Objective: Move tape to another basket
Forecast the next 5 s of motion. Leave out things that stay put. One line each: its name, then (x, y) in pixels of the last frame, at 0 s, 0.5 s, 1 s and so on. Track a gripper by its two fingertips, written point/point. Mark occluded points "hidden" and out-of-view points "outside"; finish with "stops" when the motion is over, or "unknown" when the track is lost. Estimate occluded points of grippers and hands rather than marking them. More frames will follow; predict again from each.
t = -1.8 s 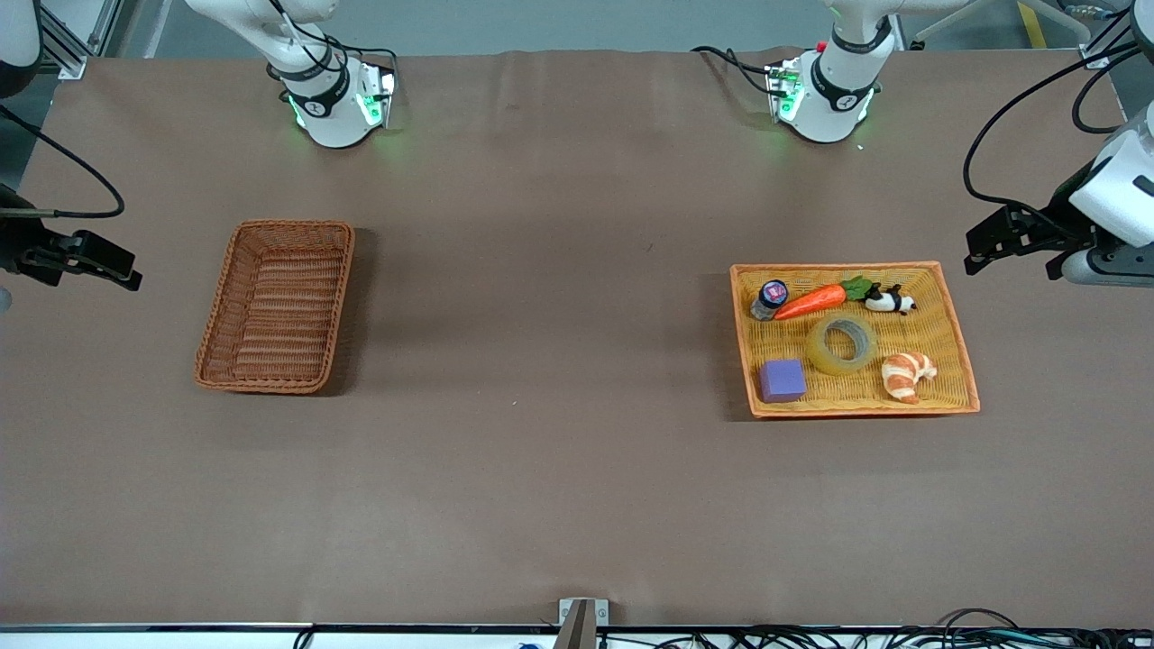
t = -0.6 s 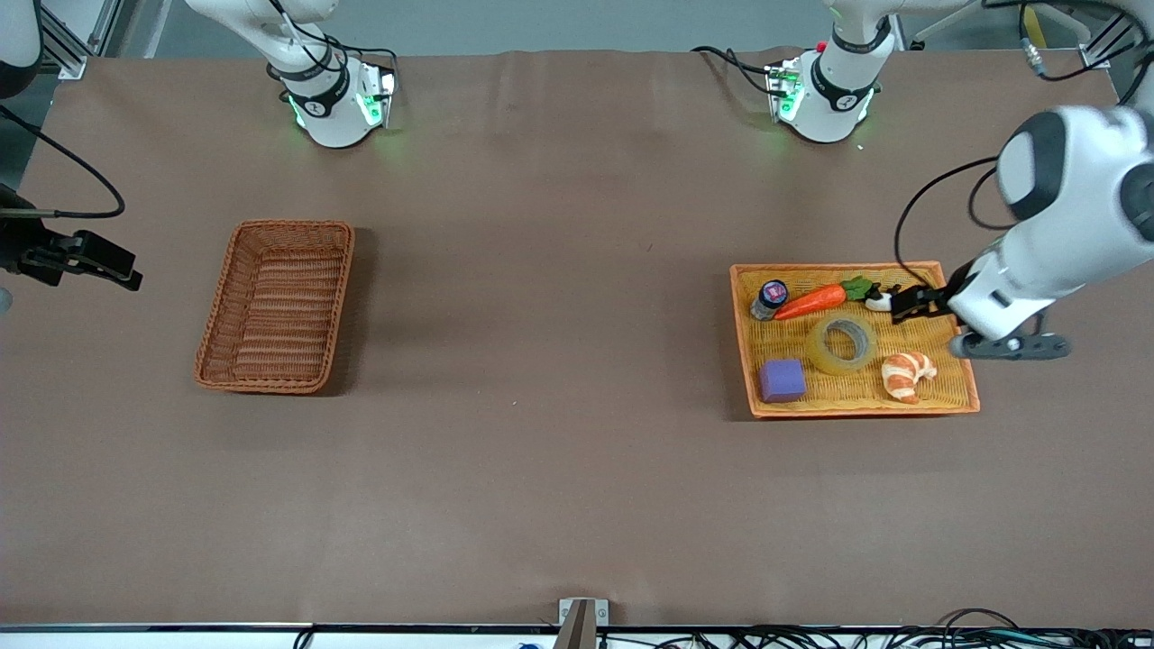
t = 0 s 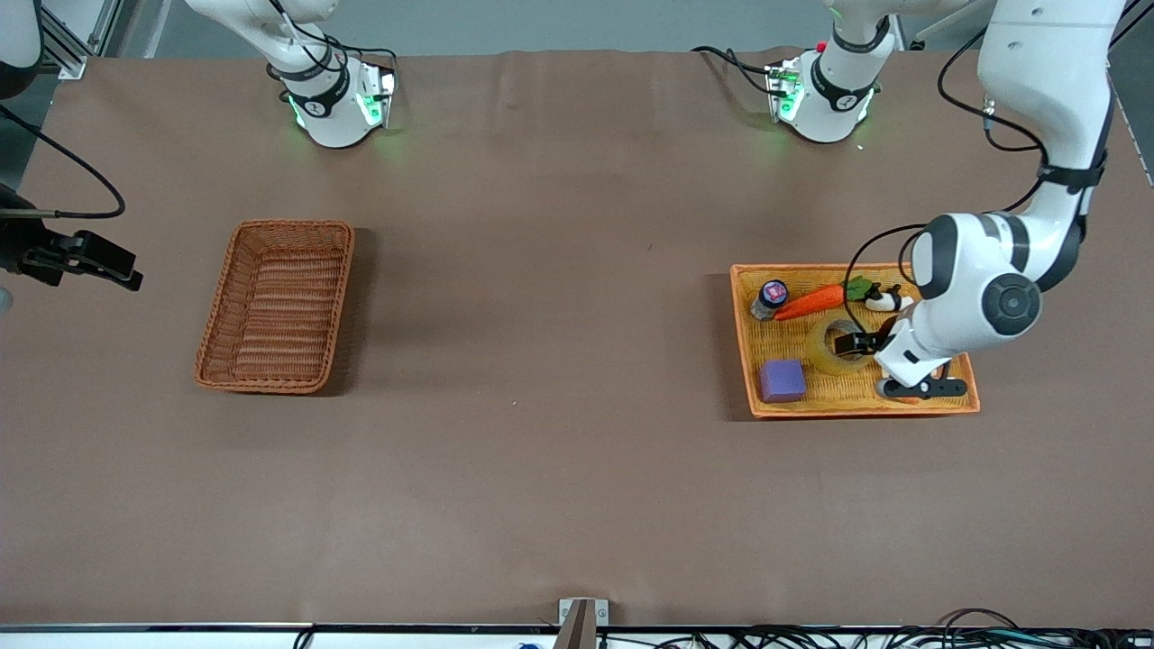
yellowish tape roll: (840, 343) (837, 346) (827, 348) (746, 328) (664, 308) (571, 300) (539, 312) (532, 319) stops
robot's left gripper: (843, 352)/(891, 351) (838, 351)/(873, 349) (857, 349)/(867, 349) (858, 333)/(871, 334) (694, 313)/(706, 315) (585, 305)/(596, 306) (546, 317)/(557, 319) (537, 332)/(582, 333) (653, 361)/(711, 356) (787, 349)/(854, 343) (921, 311)/(995, 312)
robot's right gripper: (63, 279)/(136, 283) (64, 279)/(137, 283) (64, 279)/(137, 283) (64, 279)/(137, 283) (65, 279)/(137, 283) (66, 279)/(138, 283) (67, 279)/(139, 284) (72, 280)/(144, 284) (225, 285)/(293, 285) (421, 295)/(477, 295) (469, 312)/(520, 309)

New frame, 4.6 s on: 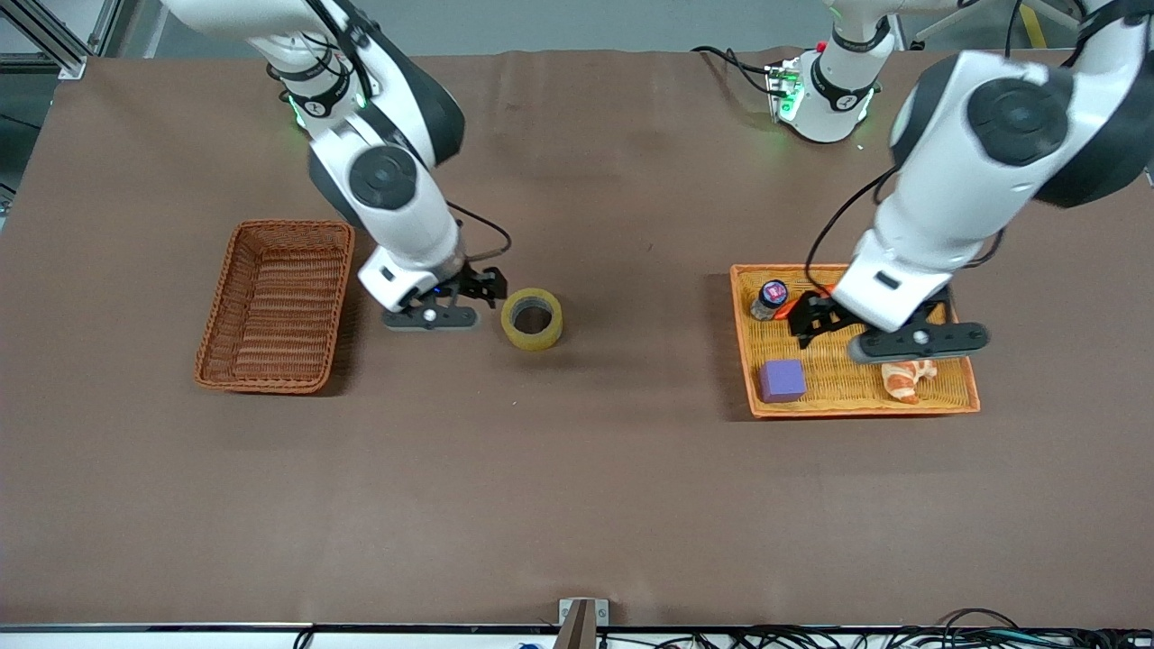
yellowish tape roll: (532, 319) (532, 319) (532, 319) (532, 319) (530, 321) (520, 329) (454, 327) (340, 311) (264, 295) (285, 295) (294, 298)
robot's left gripper: (804, 343)/(873, 338) (956, 300)/(1033, 302) (1006, 277)/(1085, 281) (1004, 259)/(1080, 262) (999, 259)/(1078, 262) stops
robot's right gripper: (436, 304)/(490, 303) (474, 313)/(524, 309) (486, 323)/(533, 316) (479, 330)/(525, 323) (486, 332)/(523, 325) (495, 336)/(505, 334) (439, 340)/(451, 340) (264, 326)/(279, 324) (230, 305)/(243, 303) (253, 301)/(264, 299) (241, 313)/(268, 309)

